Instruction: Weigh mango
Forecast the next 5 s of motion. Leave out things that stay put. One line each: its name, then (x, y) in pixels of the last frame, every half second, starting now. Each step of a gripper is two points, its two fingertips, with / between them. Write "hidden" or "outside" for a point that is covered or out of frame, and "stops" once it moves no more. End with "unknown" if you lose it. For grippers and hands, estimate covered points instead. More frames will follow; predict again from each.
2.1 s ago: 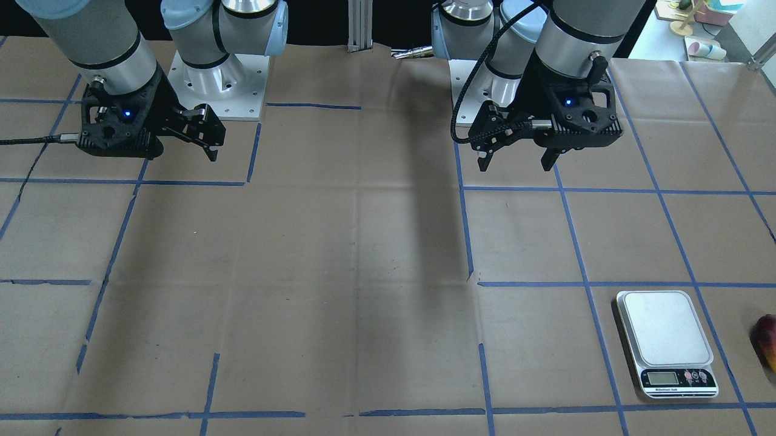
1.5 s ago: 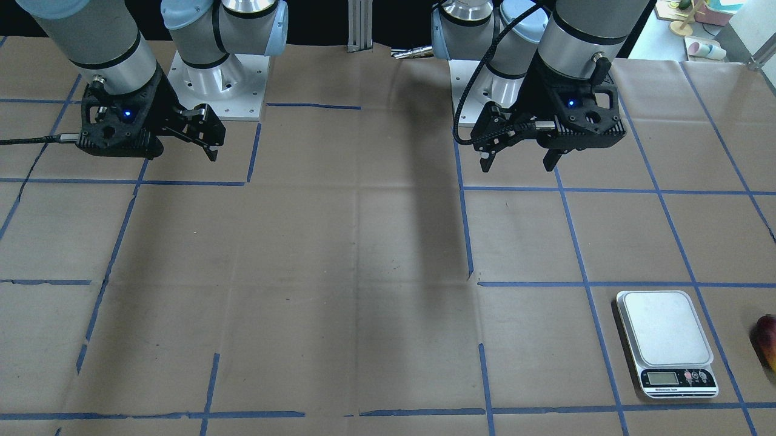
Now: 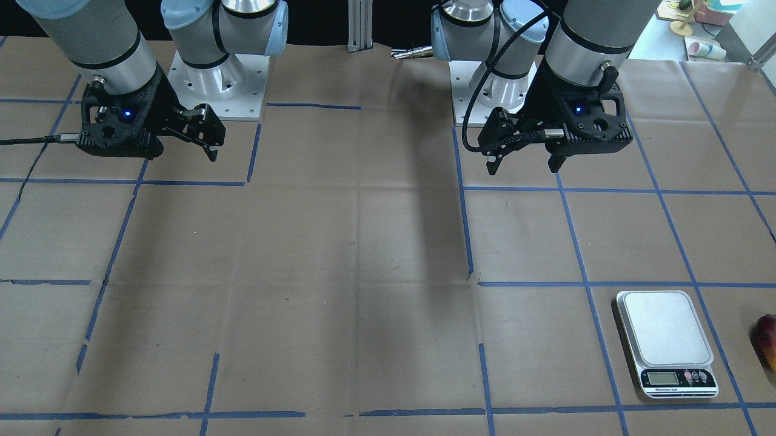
red-yellow mango: (772, 344) (772, 344) (772, 344) (772, 344) (772, 344) (772, 344) (772, 344) (772, 344) (756, 339) (725, 330) (697, 321)
robot's left gripper: (551, 170)/(495, 172) (595, 182)/(543, 186) (680, 209)/(634, 215) (759, 261)/(718, 267) outside/(766, 305) outside/(768, 336) outside/(763, 340) outside/(757, 338) outside/(760, 330) (745, 324)/(716, 321) (698, 314)/(669, 311)

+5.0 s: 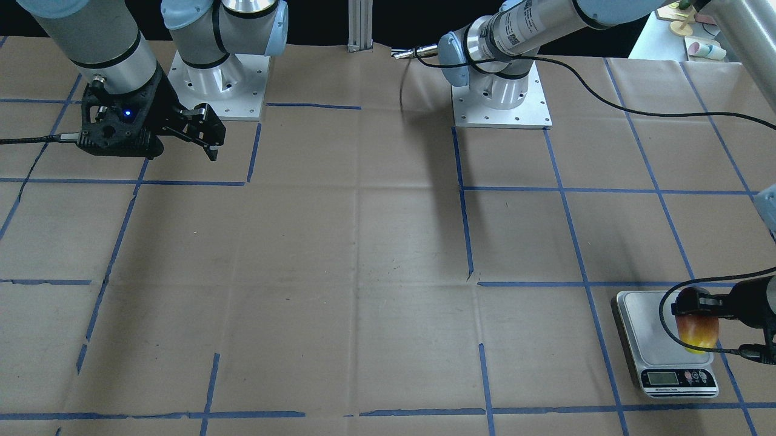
robot's left gripper: (699, 314)/(669, 310) (689, 319)/(661, 316) (695, 325)/(665, 321) (720, 322)/(674, 318) (719, 272)/(669, 274) (604, 214)/(546, 216) (538, 178)/(482, 175) (533, 160)/(479, 157) (548, 160)/(493, 159) stops

